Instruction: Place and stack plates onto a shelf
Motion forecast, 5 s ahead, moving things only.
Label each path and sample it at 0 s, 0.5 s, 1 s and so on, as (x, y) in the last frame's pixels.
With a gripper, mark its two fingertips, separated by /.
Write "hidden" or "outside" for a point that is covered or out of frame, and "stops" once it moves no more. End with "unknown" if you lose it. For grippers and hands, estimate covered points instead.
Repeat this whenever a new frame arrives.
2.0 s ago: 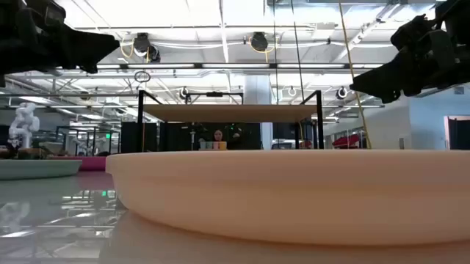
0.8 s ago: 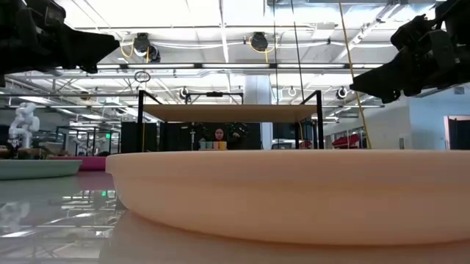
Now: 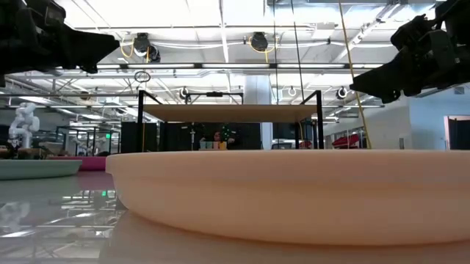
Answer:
robot's right gripper: (357, 88)/(352, 93) (357, 88)/(352, 93) (357, 87)/(352, 91) (353, 55)/(348, 62) (352, 32)/(348, 42) (353, 18)/(350, 29) outside (301, 3)/(295, 12) (290, 67)/(283, 70) (293, 129)/(283, 126) (291, 176)/(285, 169)

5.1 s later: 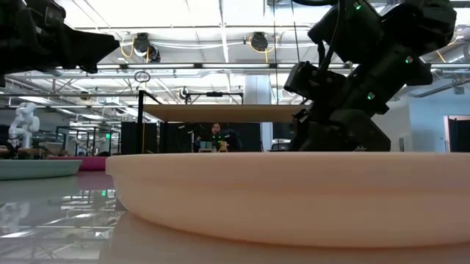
beige plate: hidden hidden (251, 105) (245, 30) (223, 32) (206, 79) (201, 97) (201, 103) stops
robot's left gripper: (120, 45)/(115, 40) (120, 44)/(115, 40) (120, 44)/(115, 40) (119, 40)/(114, 34) (116, 28)/(110, 21) (116, 28)/(111, 21) (118, 34)/(112, 27) (118, 34)/(112, 27) (119, 40)/(113, 30) (134, 23)/(130, 14) (90, 98)/(80, 94)
robot's right gripper: (290, 176)/(285, 169) (285, 170)/(284, 168) (255, 79)/(255, 79) outside (217, 13)/(217, 13) (196, 71)/(196, 71) (192, 91)/(192, 91) (190, 91)/(192, 91) (201, 15)/(203, 18) outside outside

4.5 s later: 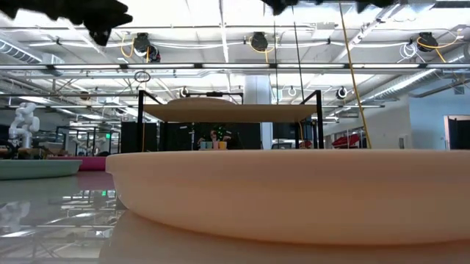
green plate: (16, 169) (16, 169) (16, 169) (17, 169) (22, 169) (102, 119) (182, 69) (202, 78) (201, 95) stops
robot's left gripper: (134, 23)/(130, 14) (90, 98)/(80, 94) (82, 144)/(69, 143) (87, 169)/(73, 168) (79, 167)/(78, 167) (137, 79)/(137, 79) (174, 54)/(174, 54) (179, 82)/(179, 81) (181, 84)/(183, 83) (180, 69)/(186, 66) outside
robot's right gripper: outside outside outside outside outside outside/(280, 2) outside outside outside outside outside/(280, 8)

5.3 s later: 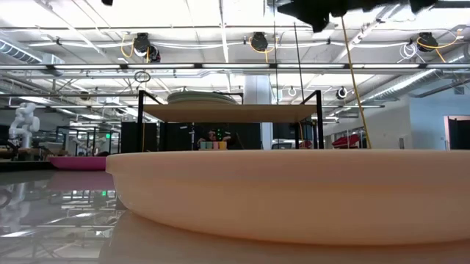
peach plate: (334, 196) (334, 196) (334, 196) (334, 196) (337, 195) (375, 192) (313, 144) (251, 95) (201, 61) (203, 82) (203, 95)
robot's left gripper: outside outside outside outside (155, 5)/outside (157, 8)/outside outside outside outside outside outside
robot's right gripper: outside/(279, 8) (308, 16)/(294, 37) (301, 127)/(293, 137) (300, 137)/(291, 148) (304, 166)/(297, 171) (300, 168)/(300, 168) (242, 53)/(242, 53) (235, 25)/(235, 25) (229, 78)/(229, 78) (228, 91)/(229, 91) (224, 85)/(229, 88)

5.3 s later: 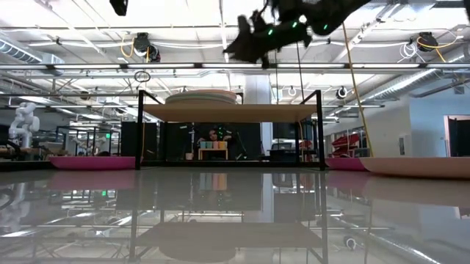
salmon plate: hidden hidden hidden hidden hidden hidden hidden (469, 177) (461, 177) (454, 177) (454, 177)
robot's left gripper: outside outside outside outside (163, 6)/outside (166, 6)/outside (167, 5)/outside (167, 5)/outside (166, 6)/outside (164, 1)/outside (180, 26)/(174, 9)
robot's right gripper: (226, 50)/(230, 56) (244, 18)/(247, 24) (249, 30)/(251, 35) (250, 33)/(252, 38) (310, 20)/(303, 30) (461, 82)/(439, 93) outside (417, 157)/(402, 160) (420, 156)/(402, 160) (415, 162)/(407, 163) (401, 134)/(395, 136)

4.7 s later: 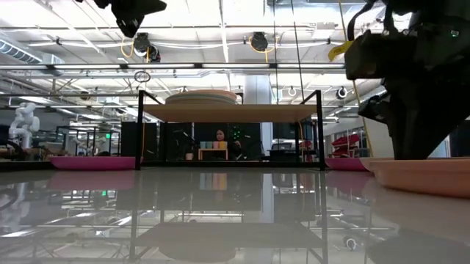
salmon plate: (454, 177) (454, 177) (454, 177) (448, 176) (448, 176) (445, 172) (438, 160) (430, 149) (383, 119) (274, 61) (208, 29)
robot's left gripper: (166, 7)/outside (199, 27)/(191, 10) (222, 51)/(210, 41) (302, 21)/(296, 23) (383, 82)/(374, 101) (404, 122)/(393, 145) (401, 156)/(393, 169) (391, 178)/(390, 179) (331, 134)/(330, 135) (232, 67)/(232, 67) (195, 26)/(195, 26)
robot's right gripper: (409, 157)/(402, 158) (402, 132)/(395, 134) (424, 151)/(417, 151) (413, 156)/(407, 157) (365, 28)/(359, 35) (357, 5)/(352, 13) (352, 4)/(347, 12) (352, 4)/(347, 11) outside outside outside

